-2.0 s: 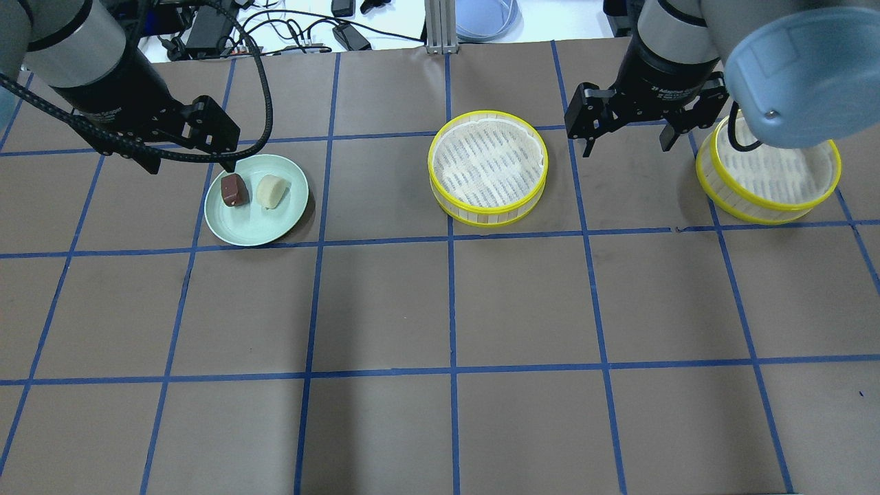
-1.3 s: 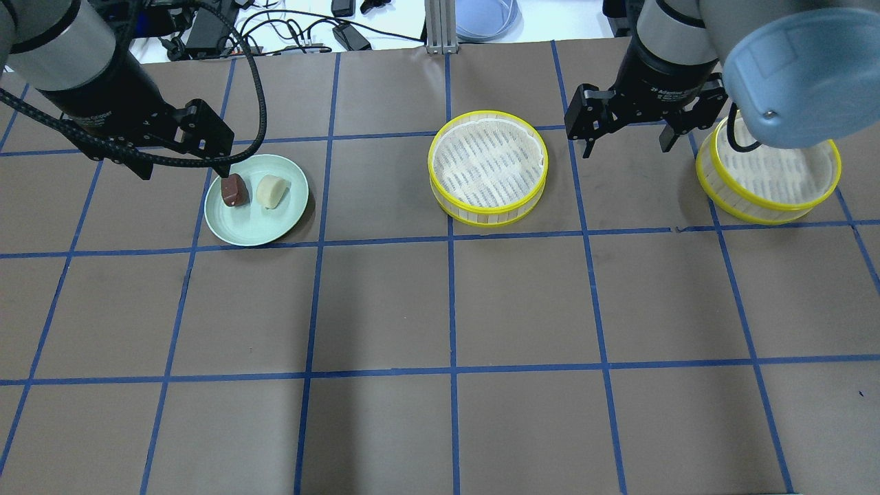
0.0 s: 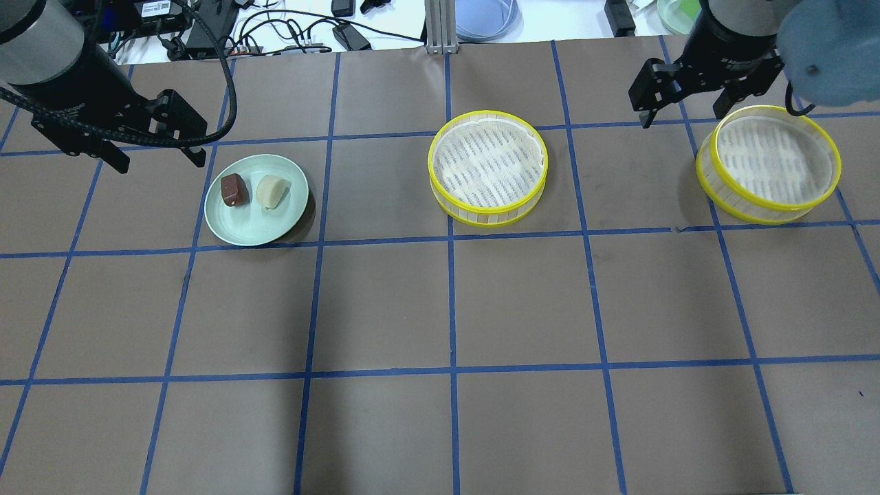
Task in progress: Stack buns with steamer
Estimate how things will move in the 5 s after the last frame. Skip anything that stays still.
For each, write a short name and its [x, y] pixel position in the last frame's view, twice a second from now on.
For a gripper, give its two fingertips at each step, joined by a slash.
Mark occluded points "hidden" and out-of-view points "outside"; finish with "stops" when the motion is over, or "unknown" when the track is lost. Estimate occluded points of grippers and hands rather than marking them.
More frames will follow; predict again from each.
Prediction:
white bun: [272, 191] [272, 191] [272, 191] [272, 191] [272, 191] [272, 191] [273, 182] [278, 151] [337, 124] [411, 131] [450, 150]
yellow-rimmed steamer tray: [769, 165] [769, 165] [769, 165] [769, 165] [769, 165] [769, 165] [770, 164] [774, 162] [784, 152] [780, 138] [762, 125]
robot's left gripper: [132, 170]/[202, 163] [145, 157]/[210, 153] [161, 161]/[223, 157] [185, 142]/[239, 146] [222, 155]/[267, 162] [246, 184]/[284, 190] [263, 189]/[285, 192] [268, 155]/[273, 155] [333, 111]/[337, 109] [421, 127]/[424, 125] [455, 151]/[458, 148]
robot's right gripper: [647, 123]/[714, 115] [709, 107]/[770, 94] [764, 98]/[820, 84] [797, 127]/[849, 121] [812, 149]/[859, 146] [814, 159]/[847, 157] [824, 157]/[839, 156] [829, 156]/[833, 156] [844, 143]/[848, 143] [847, 127]/[852, 127] [821, 111]/[826, 111]

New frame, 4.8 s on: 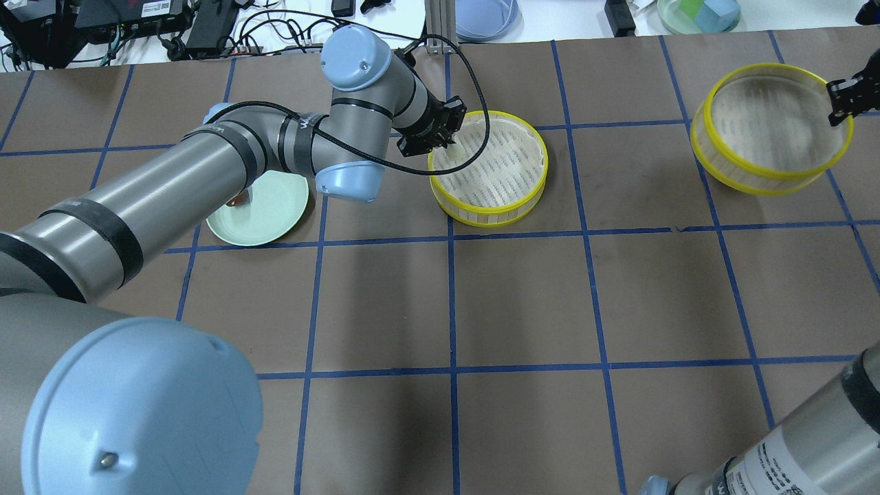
white bun: [448, 147] [451, 154] [454, 162] [455, 164] [455, 164] hidden hidden hidden hidden hidden hidden
brown bun: [234, 190] [234, 190] [234, 190] [234, 190] [234, 190] [234, 190] [234, 190] [236, 189] [238, 185] [234, 177] [228, 168]
yellow-rimmed steamer tray: [771, 129] [749, 120] [726, 111] [679, 110] [593, 113] [510, 138] [497, 146] [494, 147] stops
robot's left gripper: [448, 145]/[451, 142] [449, 158]/[468, 141] [442, 159]/[477, 125] [406, 136]/[447, 110] [288, 128]/[332, 115] [202, 168]/[249, 165] [205, 200]/[251, 195] [224, 199]/[262, 191] [238, 198]/[250, 195] [234, 186]/[241, 184] [227, 174]/[233, 173]
robot's right gripper: [834, 120]/[839, 120] [804, 108]/[810, 108] [788, 105]/[794, 105] [752, 109]/[757, 110] [658, 115]/[664, 116] [571, 143]/[576, 144] [557, 157]/[562, 157] [554, 154]/[559, 155] [552, 151]/[556, 152] stops

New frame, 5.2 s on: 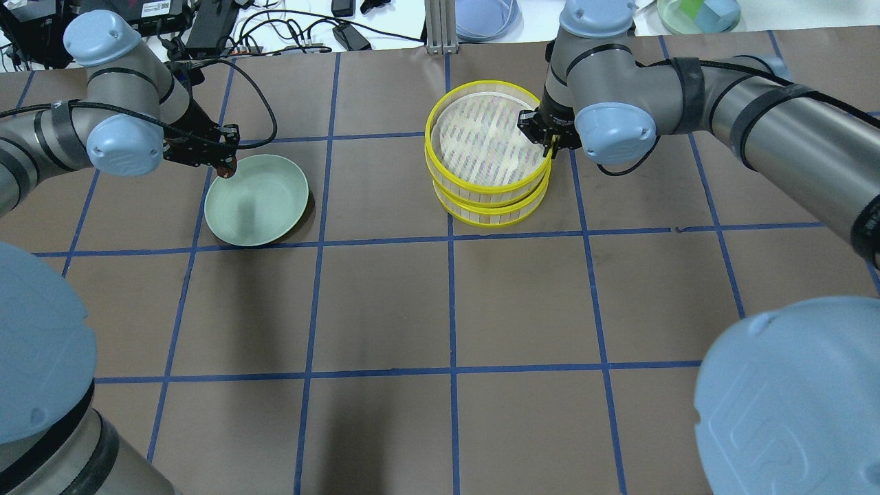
brown bun: [225, 164] [225, 165] [219, 156] [219, 134] [242, 122] [312, 101] [412, 89] [459, 106] [494, 131] [518, 148] [518, 148]
robot's left gripper: [225, 171]/[231, 169] [225, 173]/[231, 171] [219, 166]/[225, 165] [219, 137]/[225, 135] [241, 128]/[247, 125] [313, 109]/[318, 104] [418, 91]/[423, 85] [488, 123]/[492, 117] [493, 126]/[515, 90] [457, 100]/[490, 54] [348, 88]/[389, 57]
robot's right gripper: [548, 153]/[552, 154] [553, 151]/[557, 151] [552, 156]/[557, 157] [551, 153]/[560, 155] [550, 132]/[599, 136] [585, 143]/[658, 143] [599, 164]/[680, 162] [594, 150]/[671, 140] [593, 146]/[669, 136] [590, 140]/[666, 131] [589, 133]/[664, 124]

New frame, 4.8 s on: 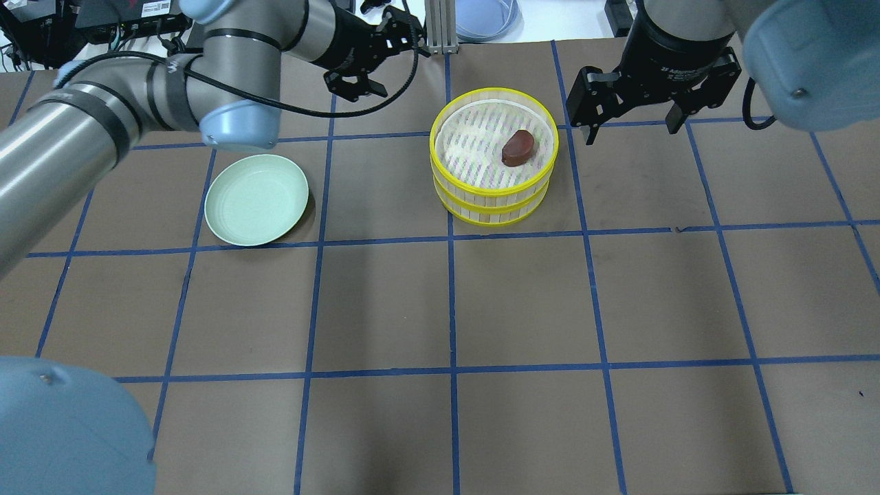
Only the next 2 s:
robot's left gripper: [391, 91]/[429, 54] [291, 94]/[338, 72] [198, 124]/[257, 112] [145, 153]/[216, 146] [146, 159]/[217, 151]

